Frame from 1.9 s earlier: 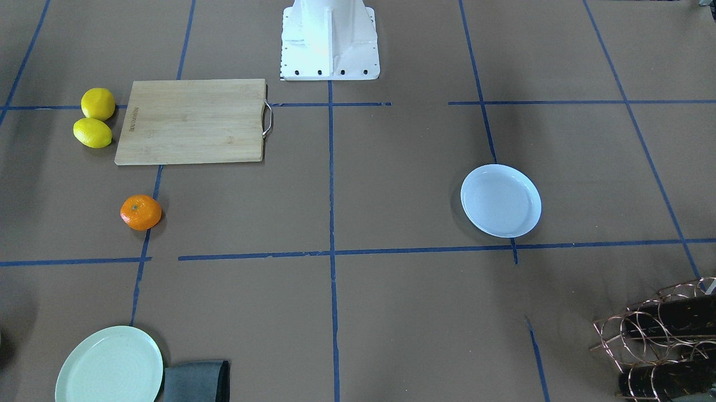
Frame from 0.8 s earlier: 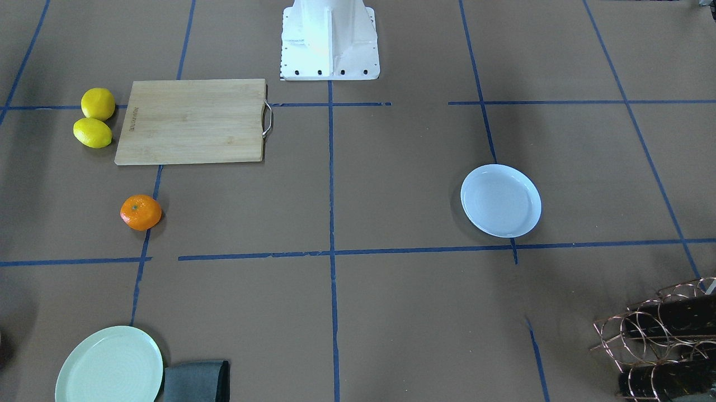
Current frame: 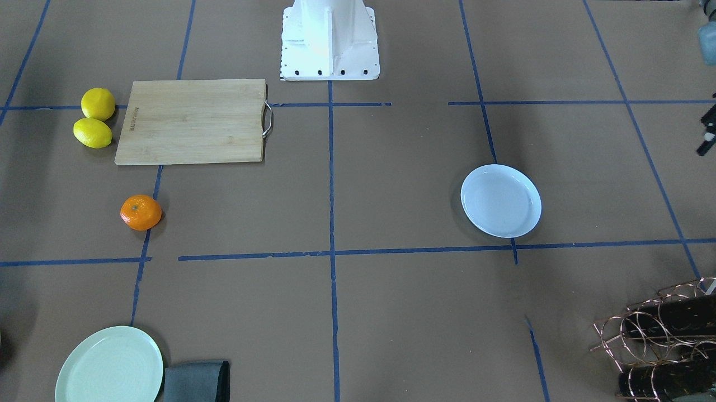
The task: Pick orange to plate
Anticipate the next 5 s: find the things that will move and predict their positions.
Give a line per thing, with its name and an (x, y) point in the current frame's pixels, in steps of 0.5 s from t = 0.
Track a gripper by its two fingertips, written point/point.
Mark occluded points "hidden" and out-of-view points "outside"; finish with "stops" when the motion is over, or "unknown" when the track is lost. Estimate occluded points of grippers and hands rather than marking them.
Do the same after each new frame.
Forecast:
pale blue plate: (501, 201) (501, 201) (501, 201) (501, 201) (501, 201) (501, 201) (483, 200) (415, 214) (361, 223) (344, 220) (328, 217)
robot's left gripper: outside/(702, 157) (655, 189)/(616, 178) (594, 203)/(568, 201) (567, 211)/(541, 209) (548, 208)/(529, 206) (542, 207)/(529, 206) (525, 202)/(524, 201) (460, 219)/(459, 219) (380, 217)/(380, 217) (366, 213)/(365, 213) (395, 211)/(370, 208)

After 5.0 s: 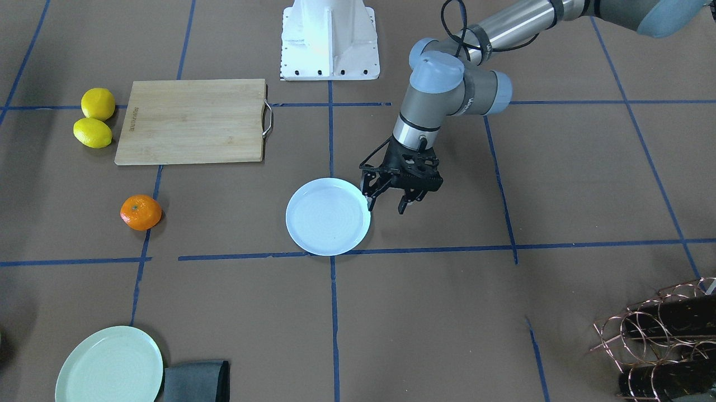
orange: (141, 212) (141, 212) (141, 212) (141, 212) (141, 212) (141, 212) (141, 212) (141, 212) (141, 212) (159, 211) (216, 210)
robot's left gripper: (393, 212)/(368, 209) (540, 202)/(494, 188) outside/(694, 162) outside outside stops
robot's right gripper: outside outside outside (24, 187)/outside (124, 195)/(73, 207) (157, 208)/(111, 217) (155, 214)/(109, 222) (162, 213)/(117, 219) (167, 212)/(124, 218) (174, 214)/(138, 219) (238, 210)/(202, 215)

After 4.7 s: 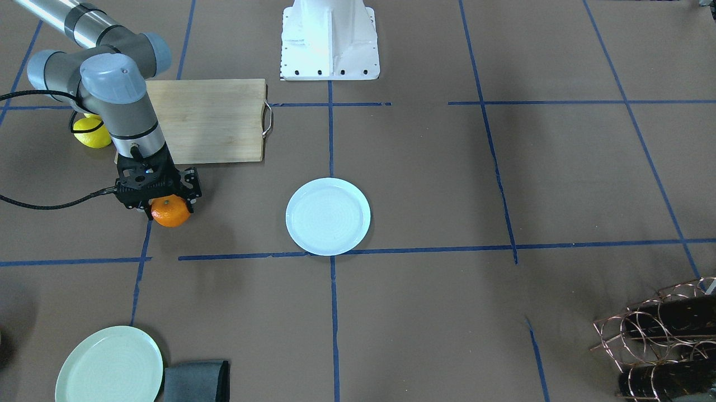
orange: (170, 210) (248, 210) (303, 210) (312, 210) (321, 210) stops
robot's right gripper: (191, 213)/(155, 219) (277, 211)/(242, 214) (327, 214)/(293, 214) (334, 211)/(302, 211) (339, 216)/(307, 216) (346, 214)/(306, 213) (314, 214)/(268, 216) (144, 210)/(86, 227) outside outside outside

